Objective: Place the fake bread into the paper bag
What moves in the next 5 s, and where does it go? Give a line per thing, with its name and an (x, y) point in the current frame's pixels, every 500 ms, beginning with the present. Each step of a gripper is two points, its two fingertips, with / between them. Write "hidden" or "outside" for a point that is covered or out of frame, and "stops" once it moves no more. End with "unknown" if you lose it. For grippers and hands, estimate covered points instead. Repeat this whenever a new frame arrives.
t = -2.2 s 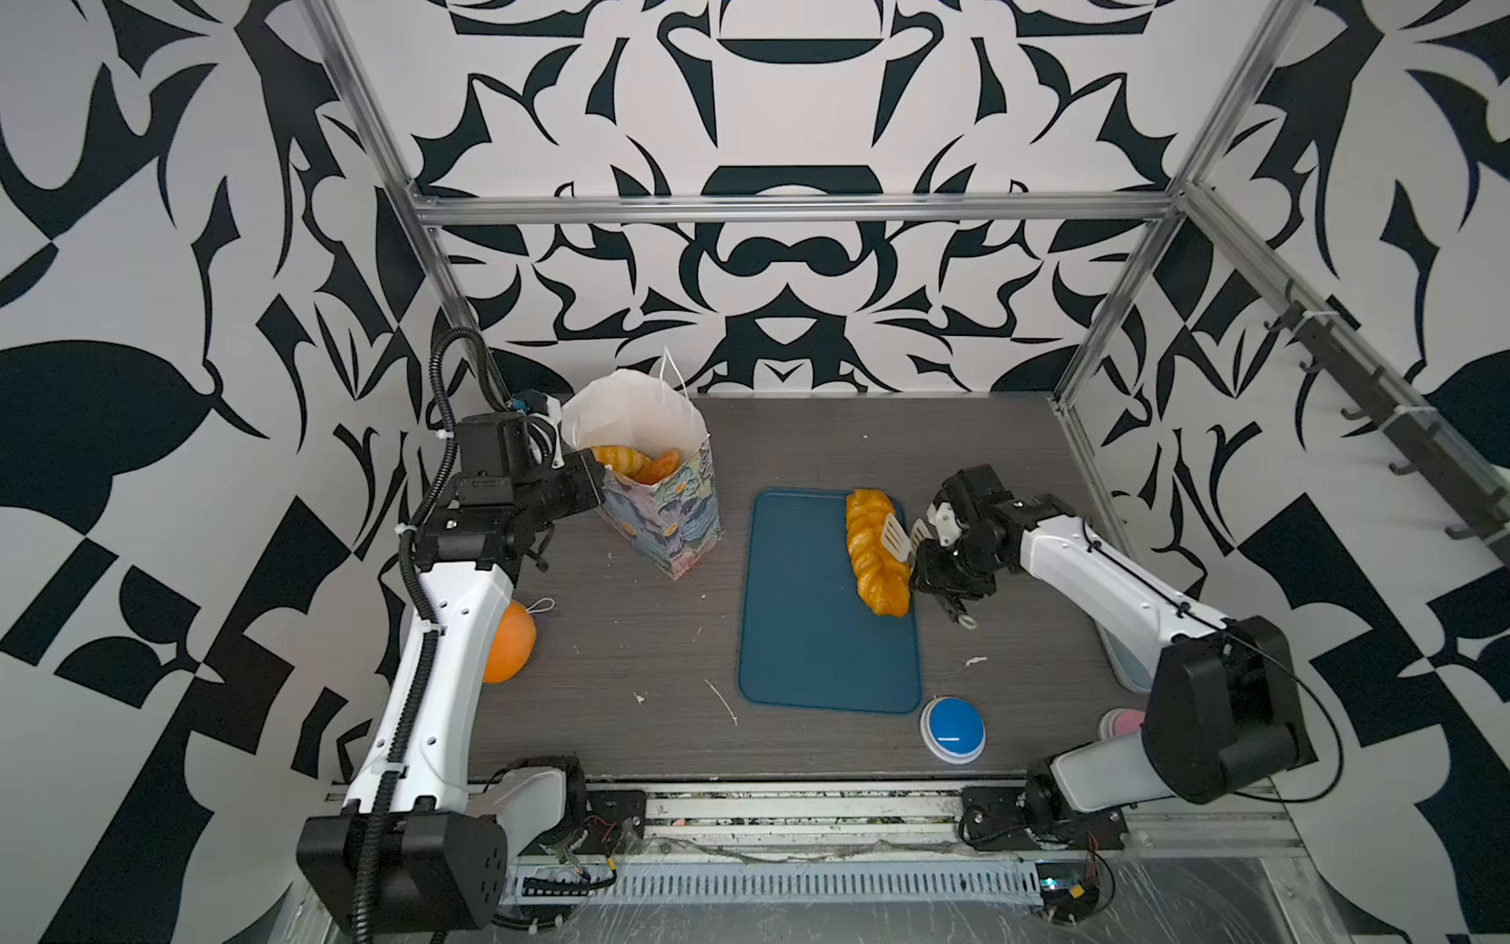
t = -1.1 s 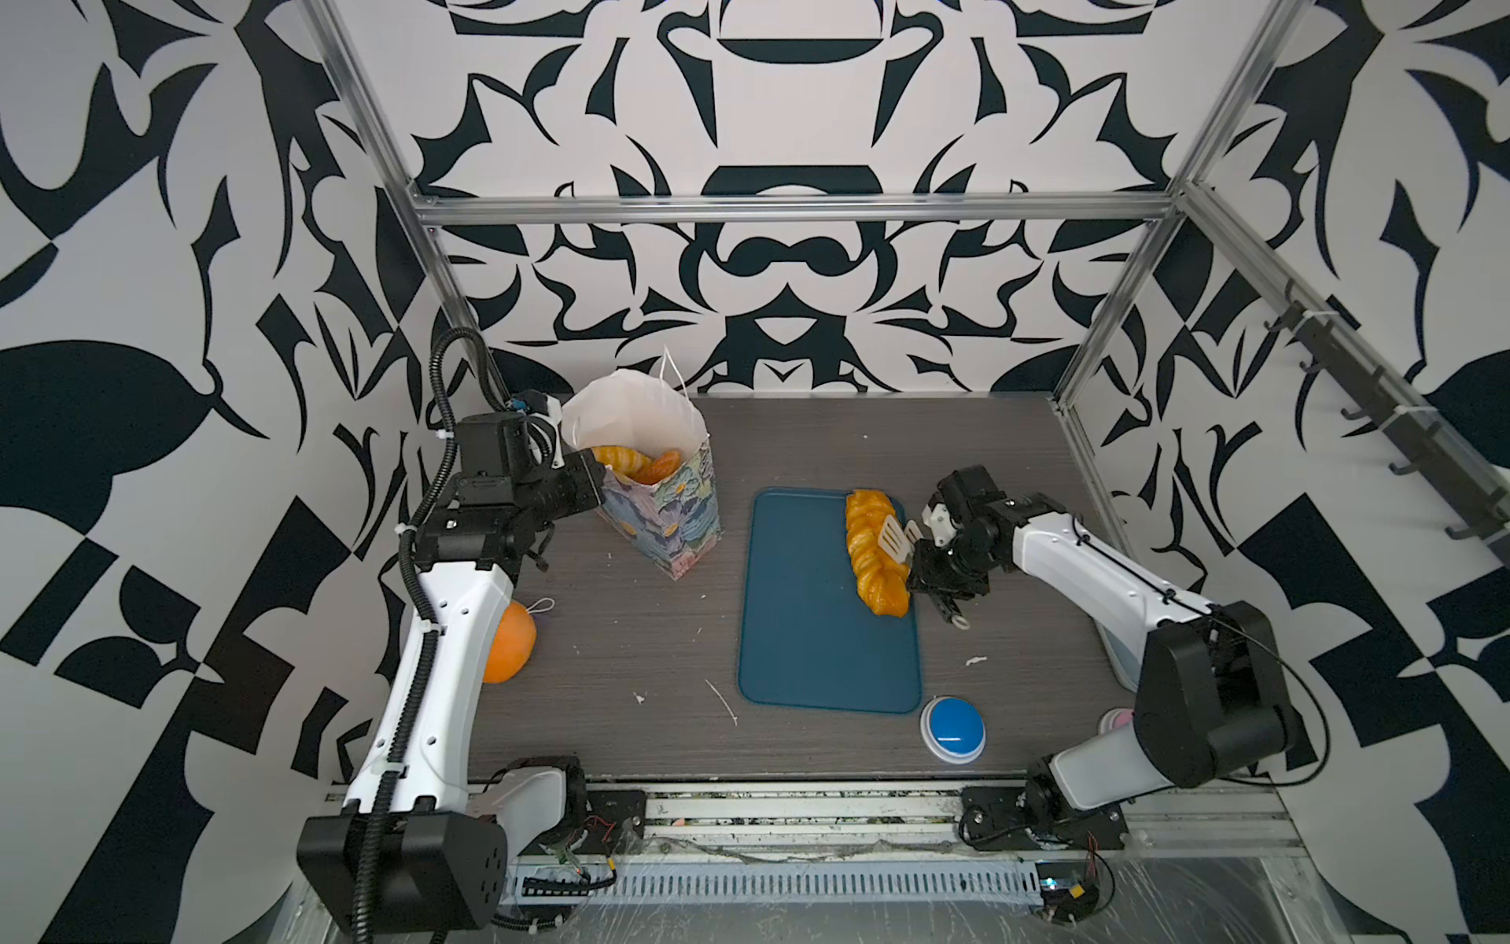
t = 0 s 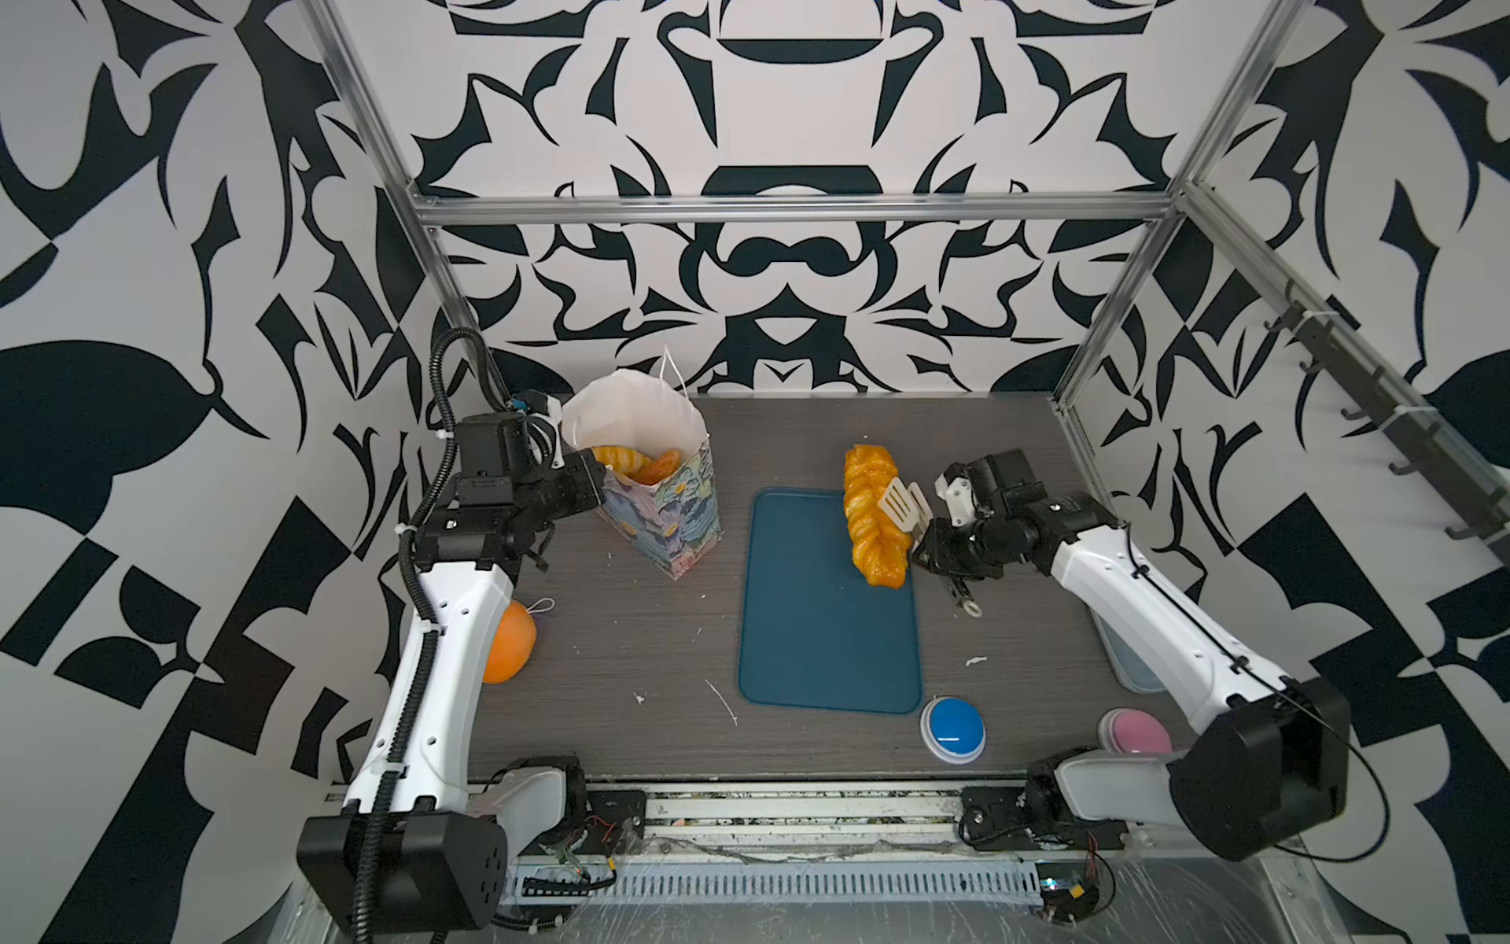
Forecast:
braided fake bread loaf: (875, 514) (840, 477) (800, 455) (741, 425) (697, 404) (657, 382) (638, 380) (627, 384) (622, 398) (630, 417) (630, 432)
kitchen tongs with white slotted tips: (930, 545) (906, 517) (873, 498) (821, 465) (778, 440) (741, 414) (719, 407) (706, 410) (697, 421) (702, 431) (712, 421)
robot's right gripper: (913, 560)/(930, 563) (889, 531)/(906, 531) (858, 514)/(875, 512) (808, 484)/(824, 479) (769, 459)/(786, 454) (726, 436)/(743, 431) (706, 434)/(722, 429) (691, 434)/(707, 430) (680, 443)/(695, 439) (688, 461)/(707, 456) (692, 446)/(715, 440)

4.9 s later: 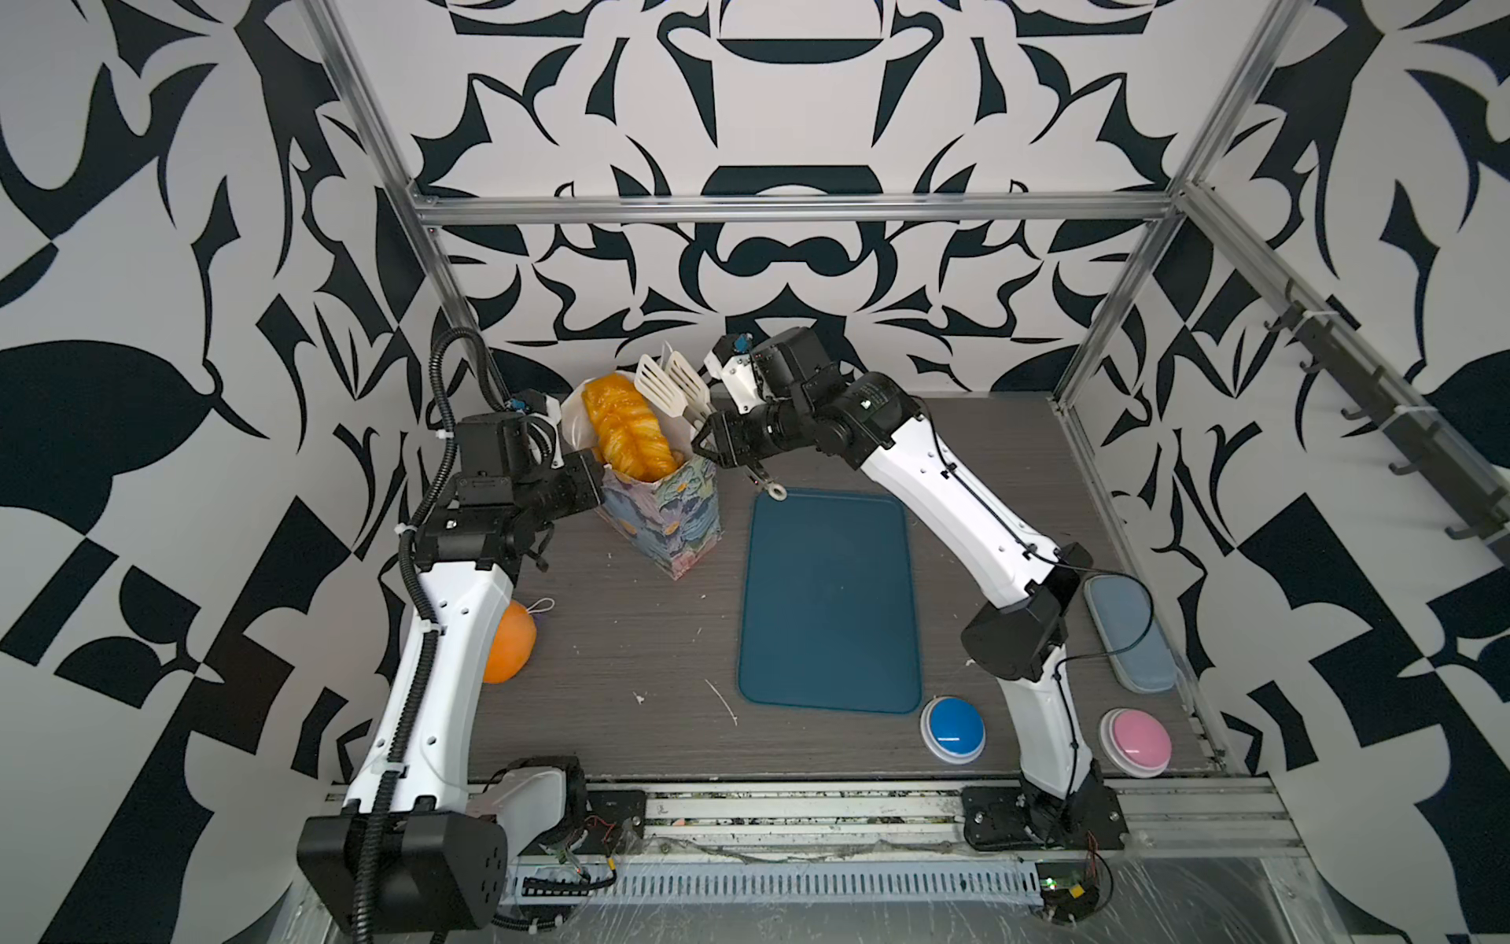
kitchen tongs with white slotted tips: (708, 420) (727, 422) (786, 441) (875, 472) (928, 503) (957, 535) (981, 562) (977, 573) stops
robot's left gripper: (601, 469)/(602, 468) (601, 469)/(602, 468) (595, 469)/(609, 464) (575, 470)/(628, 454) (574, 502)/(632, 485) (583, 538)/(641, 522) (622, 551)/(686, 553) (624, 550)/(687, 559) (624, 554)/(686, 567) (616, 563)/(678, 576) (608, 556)/(672, 569)
robot's right gripper: (691, 448)/(714, 441) (710, 447)/(732, 441) (771, 465)/(793, 458) (858, 486)/(879, 482) (916, 534)/(936, 536) (936, 553)/(956, 559) (961, 574)/(980, 582) (958, 588)/(977, 596) stops

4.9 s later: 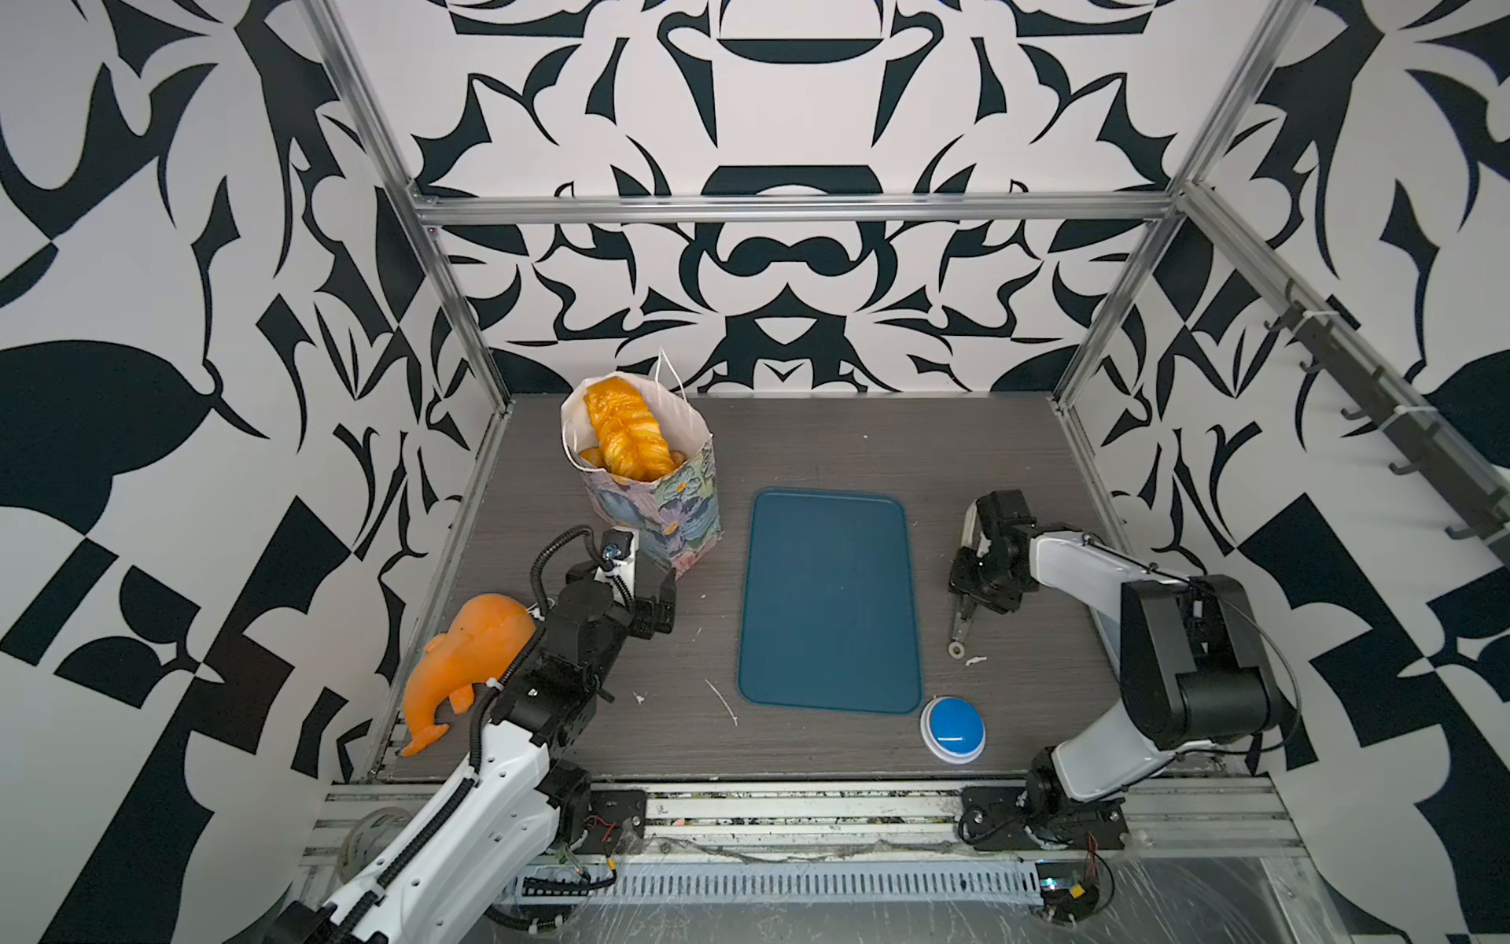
robot's left gripper: (610, 558)/(673, 571) (604, 551)/(669, 563) (601, 551)/(665, 561) (599, 548)/(664, 558) (597, 547)/(661, 556) (588, 545)/(651, 551) (566, 538)/(627, 538) stops
robot's right gripper: (954, 589)/(978, 600) (950, 588)/(989, 605) (955, 584)/(998, 602) (953, 600)/(995, 617) (949, 589)/(1005, 612) (963, 561)/(1023, 585) (989, 528)/(1051, 551) (971, 517)/(1038, 524) (967, 538)/(1031, 540) (959, 539)/(1019, 539) (952, 539)/(1010, 539)

